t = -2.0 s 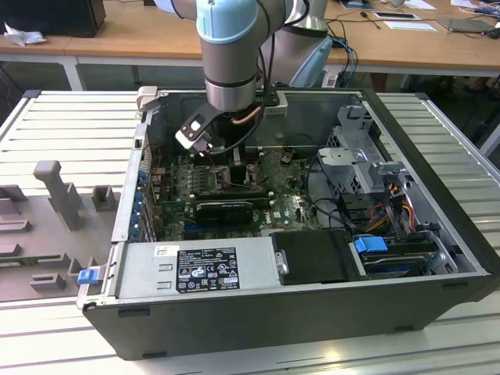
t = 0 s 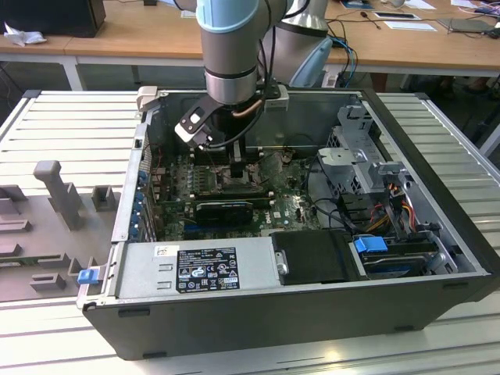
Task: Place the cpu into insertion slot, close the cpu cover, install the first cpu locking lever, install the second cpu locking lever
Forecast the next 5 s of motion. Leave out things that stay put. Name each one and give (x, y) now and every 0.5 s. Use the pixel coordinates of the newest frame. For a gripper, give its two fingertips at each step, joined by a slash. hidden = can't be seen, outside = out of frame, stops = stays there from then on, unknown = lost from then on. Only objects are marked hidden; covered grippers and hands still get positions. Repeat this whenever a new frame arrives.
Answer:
gripper: (237, 179)/(236, 170) (237, 174)/(237, 172) (237, 171)/(237, 170) (239, 171)/(239, 171) (239, 170)/(239, 170) (239, 170)/(239, 170) (240, 168)/(240, 168) (241, 167)/(241, 167) (241, 166)/(241, 166) stops

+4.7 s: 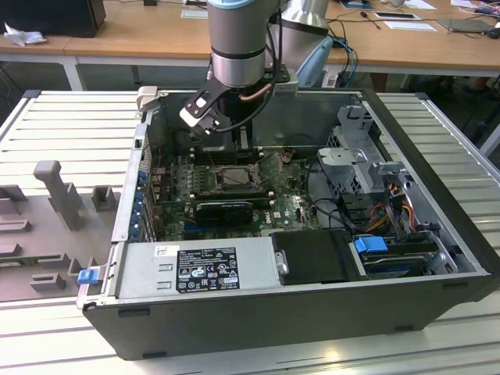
gripper: (242, 164)/(242, 164) (243, 162)/(243, 162) (244, 157)/(244, 157) (248, 157)/(248, 157) (252, 157)/(252, 156) (256, 156)/(256, 156) (257, 156)/(257, 155) (261, 155)/(261, 155) (266, 155)/(266, 155) (267, 154)/(267, 154) (270, 153)/(270, 153)

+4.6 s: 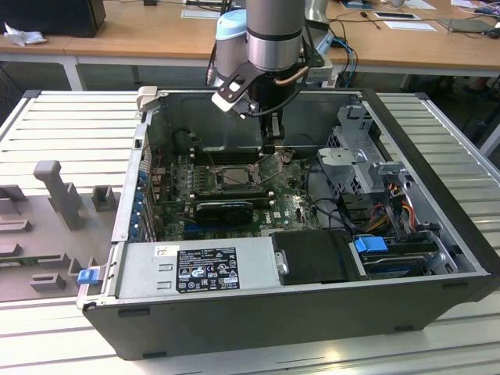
gripper: (268, 154)/(268, 154) (270, 153)/(270, 152) (276, 153)/(276, 152) (279, 152)/(279, 152) (281, 152)/(281, 152) (284, 152)/(284, 152) (287, 152)/(286, 152) (288, 152)/(288, 152) (290, 152)/(290, 152) (290, 155)/(290, 154) (289, 158)/(289, 157)

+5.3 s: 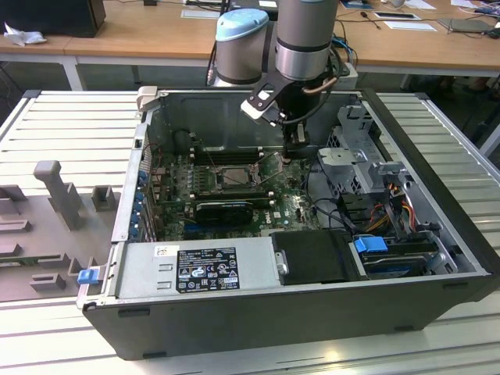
metal CPU socket cover: (269, 167) (268, 167) (268, 167) (268, 166) (266, 166) (265, 165) (264, 164) (263, 164) (262, 164) stops
gripper: (289, 159)/(289, 158) (290, 160)/(290, 160) (289, 163)/(289, 163) (285, 162)/(285, 162) (282, 162)/(282, 162) (281, 162)/(281, 162) (280, 162)/(280, 162) stops

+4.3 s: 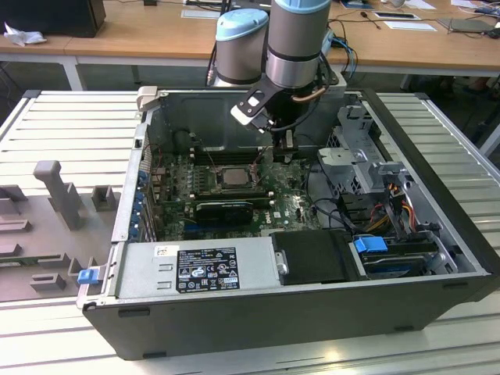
metal CPU socket cover: (262, 164) (259, 164) (257, 163) (255, 164) (250, 167) (246, 170) (241, 173) (237, 176) stops
gripper: (278, 162)/(278, 162) (277, 162)/(277, 162) (275, 162)/(275, 162) (269, 162)/(268, 162) (259, 163)/(259, 162) (256, 167)/(256, 167) (250, 169)/(250, 169) (245, 170)/(245, 169) (238, 169)/(238, 169) stops

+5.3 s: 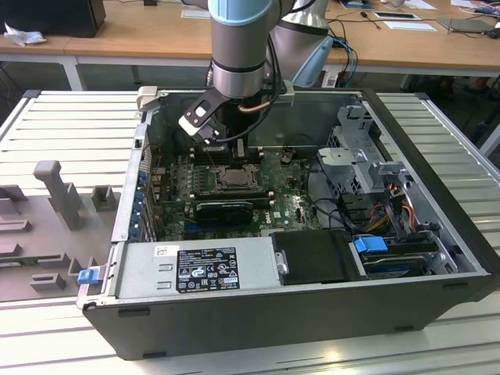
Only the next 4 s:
gripper: (236, 169)/(236, 168) (236, 168)/(236, 168) (236, 164)/(236, 164) (237, 161)/(236, 160) (237, 155)/(237, 155) (237, 148)/(237, 147) stops

